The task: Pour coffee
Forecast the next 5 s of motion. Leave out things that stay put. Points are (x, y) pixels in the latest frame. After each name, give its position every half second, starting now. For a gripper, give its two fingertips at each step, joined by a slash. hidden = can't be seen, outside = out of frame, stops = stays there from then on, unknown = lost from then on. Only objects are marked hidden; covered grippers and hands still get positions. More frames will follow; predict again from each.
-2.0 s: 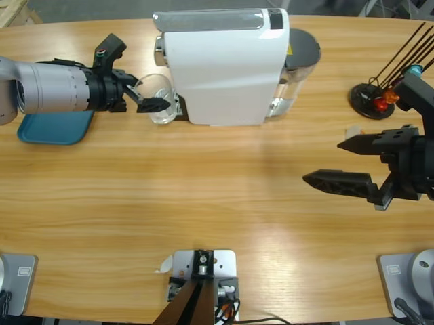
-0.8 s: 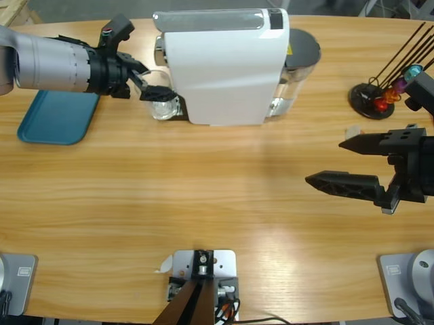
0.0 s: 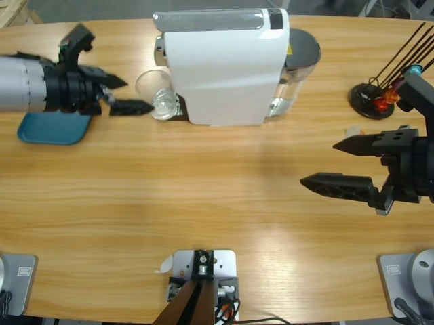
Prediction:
left gripper: (155, 108)/(128, 84) (163, 127)/(139, 109) (160, 116)/(134, 101) (162, 111)/(135, 95) (107, 117)/(79, 92) (67, 144)/(38, 114) (61, 148)/(31, 119) stops
right gripper: (300, 181)/(332, 146) (300, 181)/(332, 146) (300, 181)/(332, 147) (300, 181)/(332, 147) (299, 183)/(331, 147) (320, 98)/(330, 89) (312, 18)/(315, 15) outside outside (267, 3)/(269, 0) (269, 12)/(271, 9)

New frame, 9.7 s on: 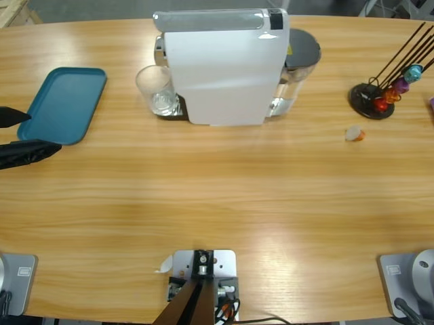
left gripper: (62, 146)/(32, 118) (64, 145)/(34, 117) (66, 145)/(36, 116) (68, 144)/(39, 115) (69, 144)/(40, 114) (70, 143)/(41, 114) (70, 142)/(41, 114) (70, 142)/(41, 114) (70, 142)/(41, 113) (73, 141)/(43, 111) (77, 141)/(46, 112)
right gripper: outside outside outside (282, 160)/(315, 121) (280, 162)/(312, 123) (279, 165)/(310, 126) stops

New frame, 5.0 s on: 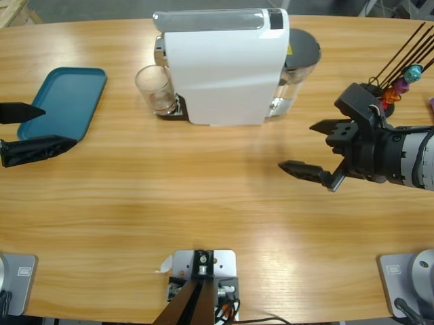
left gripper: (77, 141)/(46, 112) (79, 128)/(42, 93) (77, 121)/(39, 87) (78, 121)/(40, 88) (80, 122)/(41, 90) (81, 123)/(43, 90) (81, 123)/(43, 90) (80, 117)/(42, 85) (105, 104)/(68, 71) (135, 104)/(104, 74) (156, 108)/(131, 84)

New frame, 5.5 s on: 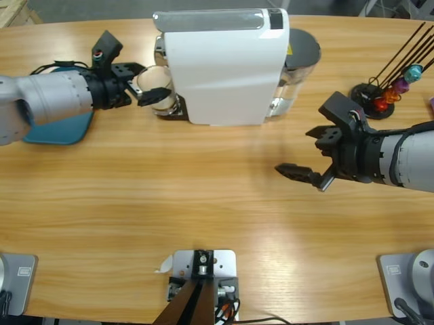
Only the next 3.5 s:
clear glass cup: (157, 90) (159, 91) (145, 94) (74, 78) (58, 88) (57, 90) stops
left gripper: (172, 91)/(146, 68) (176, 93)/(155, 70) (163, 97)/(140, 76) (92, 73)/(61, 62) (73, 80)/(45, 75) (65, 76)/(34, 73) (65, 76)/(31, 63) (76, 87)/(46, 58)

